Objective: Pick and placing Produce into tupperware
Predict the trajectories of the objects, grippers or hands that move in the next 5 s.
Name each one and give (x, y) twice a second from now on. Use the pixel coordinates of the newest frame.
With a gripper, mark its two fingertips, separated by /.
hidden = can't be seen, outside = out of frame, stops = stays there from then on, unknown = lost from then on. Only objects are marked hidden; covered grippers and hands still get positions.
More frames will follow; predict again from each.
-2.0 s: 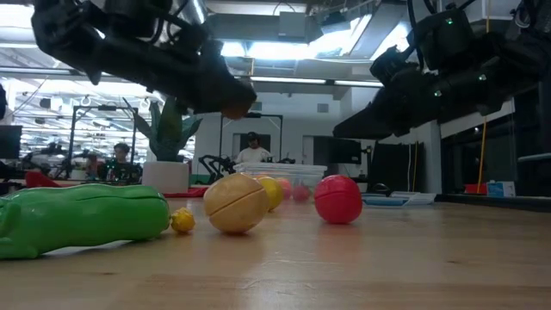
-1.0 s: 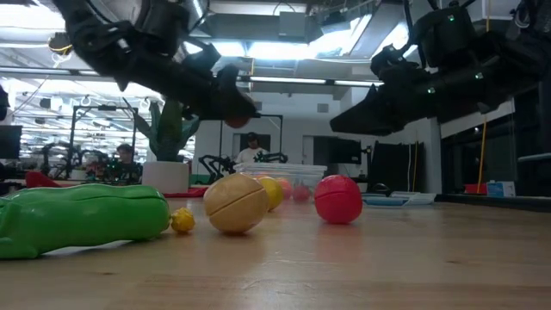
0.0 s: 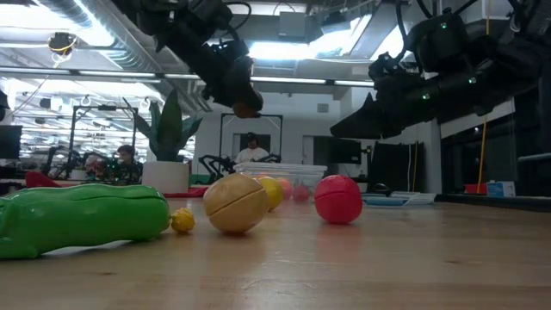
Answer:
orange toy fruit: (246, 104) (252, 133) (261, 146) (257, 164) (251, 183) hidden hidden hidden hidden hidden hidden
robot's left gripper: (250, 111)/(259, 109) (256, 137)/(265, 136) (267, 153)/(275, 154) (259, 165)/(267, 167) (257, 166)/(266, 169) (258, 130)/(264, 131) (222, 92)/(225, 86) (185, 67)/(179, 55) (177, 63)/(169, 52) (168, 54)/(152, 39) (155, 42)/(128, 21)
robot's right gripper: (330, 132)/(332, 135) (330, 132)/(332, 135) (331, 137)/(333, 140) (332, 139)/(334, 141) (332, 139)/(334, 141) (332, 139)/(334, 141) (333, 141)/(334, 142) (326, 117)/(326, 120) (309, 107)/(308, 108) (313, 75)/(307, 76) (352, 51)/(332, 56)

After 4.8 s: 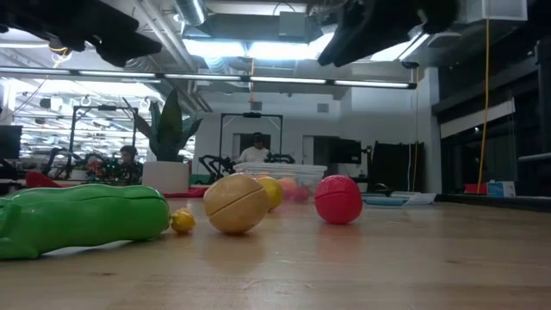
red toy fruit: (337, 200) (337, 200) (337, 200) (337, 200) (337, 200) (337, 200) (337, 199) (344, 199) (353, 200) stops
robot's left gripper: (160, 46)/(138, 27) (145, 39)/(112, 14) (130, 31)/outside (123, 27)/outside (122, 27)/outside (122, 27)/outside (122, 28)/outside (121, 28)/outside (120, 33)/(72, 1) stops
robot's right gripper: (337, 63)/(322, 64) (357, 37)/(333, 47) (359, 78)/(328, 78) (362, 129)/(327, 120) (360, 148)/(325, 136) (359, 179)/(327, 163) (353, 191)/(324, 174) (350, 195)/(321, 179) (362, 217)/(331, 198) (372, 219)/(338, 200) (366, 217)/(343, 204)

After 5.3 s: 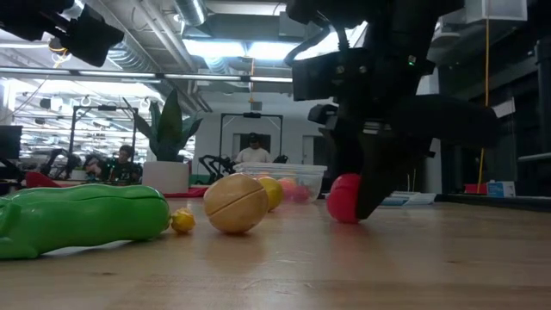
red toy fruit: (350, 198) (335, 191) (324, 138) (344, 78) (371, 53) (376, 54) (375, 68) (372, 71) (352, 79) (320, 85) (306, 87)
robot's left gripper: (120, 34)/(72, 1) (120, 36)/(71, 3) (119, 38)/(71, 6) (119, 39)/(71, 7) (122, 40)/(77, 9) (125, 42)/(84, 12) (125, 42)/(84, 12) (126, 42)/(86, 13) (127, 44)/(88, 16) (128, 52)/(91, 28) (144, 62)/(126, 48)
robot's right gripper: (363, 216)/(342, 204) (343, 207)/(331, 198) (328, 149)/(320, 147) (343, 85)/(338, 91) (364, 52)/(358, 64) (367, 51)/(363, 63) (362, 70)/(366, 77) (362, 71)/(366, 78) (340, 82)/(345, 89) (308, 87)/(315, 93) (287, 97)/(293, 101)

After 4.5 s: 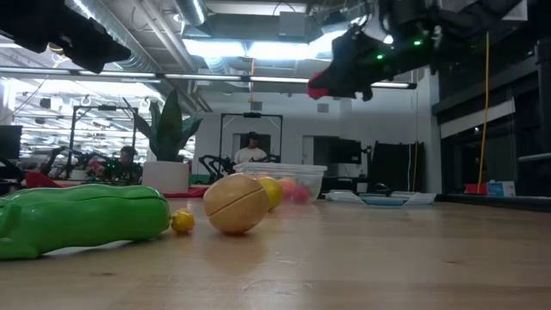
red toy fruit: (320, 85) (306, 87) (293, 90) (293, 110) (292, 143) (295, 162) (299, 168) (299, 168) (302, 172) (309, 183) (312, 186)
robot's left gripper: (128, 52)/(91, 28) (144, 62)/(126, 48) (147, 95)/(144, 87) (147, 96)/(144, 88) stops
robot's right gripper: (308, 87)/(315, 93) (287, 97)/(293, 101) (285, 93)/(290, 97) (287, 112)/(293, 115) (286, 151)/(292, 152) (288, 170)/(294, 170) (294, 174)/(300, 174) (292, 172)/(299, 173) (293, 173)/(300, 174) (293, 174)/(304, 174) (286, 138)/(295, 141)

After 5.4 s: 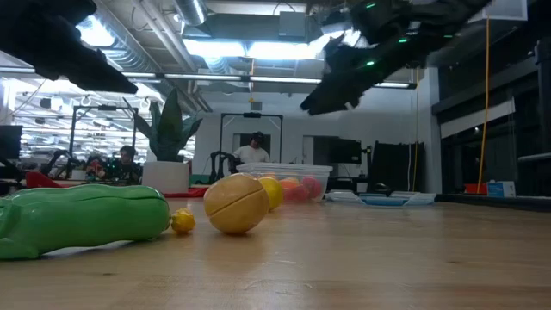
robot's left gripper: (137, 90)/(126, 81) (115, 80)/(84, 54) (117, 68)/(86, 33) (112, 59)/(75, 16) outside (55, 40)/outside (68, 96)/(72, 55) (94, 114)/(99, 76) (93, 144)/(94, 130) (112, 191)/(117, 203) (92, 228)/(99, 251)
robot's right gripper: (300, 109)/(307, 115) (336, 84)/(333, 94) (338, 90)/(335, 101) (339, 92)/(336, 102) (339, 92)/(336, 104) (339, 92)/(336, 104) (345, 106)/(341, 116) (345, 107)/(341, 117) (346, 108)/(342, 118) (349, 116)/(345, 124) (349, 116)/(345, 124)

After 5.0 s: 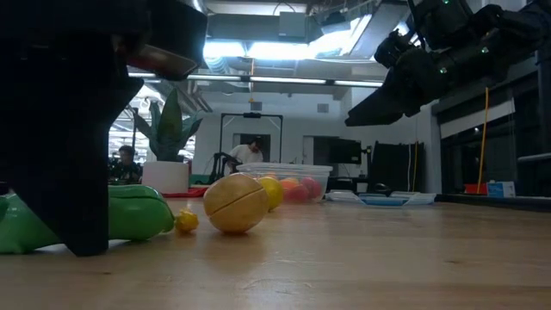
green toy cucumber: (81, 218) (81, 218) (83, 217) (72, 200) (104, 100) hidden hidden (121, 30) (148, 64) (173, 90) (193, 86)
robot's left gripper: (92, 228)/(99, 251) (94, 233)/(100, 257) (96, 240)/(99, 252) (94, 230)/(94, 241) (119, 115)/(118, 113) (130, 9)/outside (116, 27)/(110, 13) (138, 46)/(130, 30) (155, 67)/(147, 55) (186, 96)/(184, 92) (213, 95)/(215, 90)
robot's right gripper: (349, 116)/(345, 124) (349, 116)/(345, 124) (354, 124)/(349, 133) (354, 124)/(350, 133) (357, 130)/(353, 138) (359, 128)/(353, 138) (365, 124)/(355, 134) (369, 122)/(356, 133) (368, 121)/(356, 132) (345, 113)/(349, 120) (344, 113)/(353, 118)

